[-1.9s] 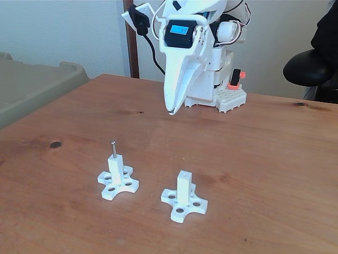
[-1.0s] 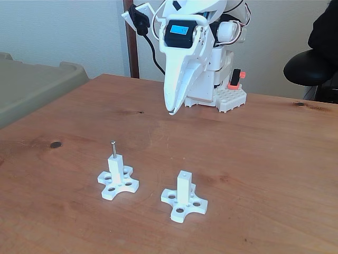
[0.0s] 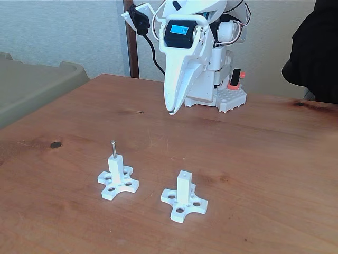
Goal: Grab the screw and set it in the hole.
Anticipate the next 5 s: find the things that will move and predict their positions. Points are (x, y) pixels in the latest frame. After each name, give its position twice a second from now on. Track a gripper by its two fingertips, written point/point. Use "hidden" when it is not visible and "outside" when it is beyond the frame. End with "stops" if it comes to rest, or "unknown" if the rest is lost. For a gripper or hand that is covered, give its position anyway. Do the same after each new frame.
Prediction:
gripper: (172, 111)/(172, 111) (172, 111)/(172, 111) (172, 111)/(172, 111) (168, 110)/(168, 110) (164, 86)/(164, 86) (150, 80)/(150, 80) (135, 86)/(135, 86) (124, 107)/(124, 107) (118, 120)/(117, 120) (119, 122)/(112, 125) (118, 127)/(107, 131)

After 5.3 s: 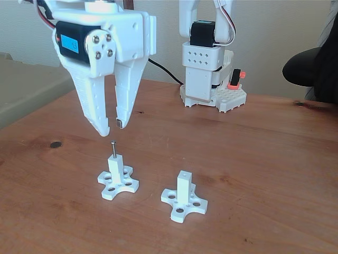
gripper: (118, 130)/(106, 135) (117, 135)/(105, 140) (117, 137)/(105, 143) (115, 141)/(104, 147) (115, 141)/(105, 146) (117, 144)/(107, 148) (119, 146)/(111, 151) (121, 149)/(114, 153) (118, 151)/(111, 155) stops

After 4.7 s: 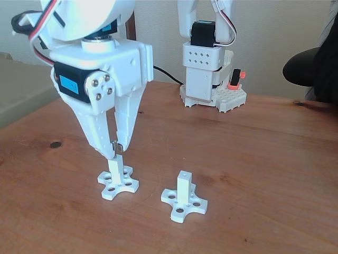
silver screw: (114, 150) (114, 150) (114, 150) (115, 150) (119, 149) (126, 149) (134, 148) (159, 152) (180, 157) (183, 159) (183, 159)
gripper: (119, 154)/(111, 158) (116, 153)/(109, 157) (116, 152)/(112, 155) (117, 153)/(114, 155) (116, 153)/(115, 154) (114, 148)/(113, 149) (135, 151)/(134, 152) (162, 154)/(161, 155) (183, 159)/(182, 160) (186, 161)/(185, 162) (186, 161)/(185, 162)

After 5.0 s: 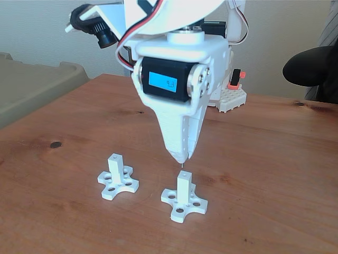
silver screw: (183, 159) (183, 161) (182, 162) (182, 164) (184, 166) stops
gripper: (186, 161)/(185, 162) (186, 164)/(185, 165) (185, 164)/(184, 165) (185, 167)/(184, 168) (189, 168)/(188, 169) stops

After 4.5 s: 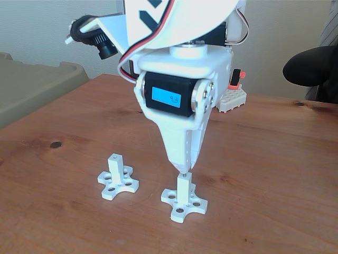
gripper: (189, 171)/(188, 172) (189, 170)/(188, 171) (189, 173)/(188, 174) (189, 173)/(188, 174) (189, 173)/(188, 174) (190, 173)/(188, 175) (190, 174)/(185, 180) (197, 163)/(183, 184) (199, 140)/(175, 171) (178, 84)/(151, 92) (178, 94)/(176, 94)

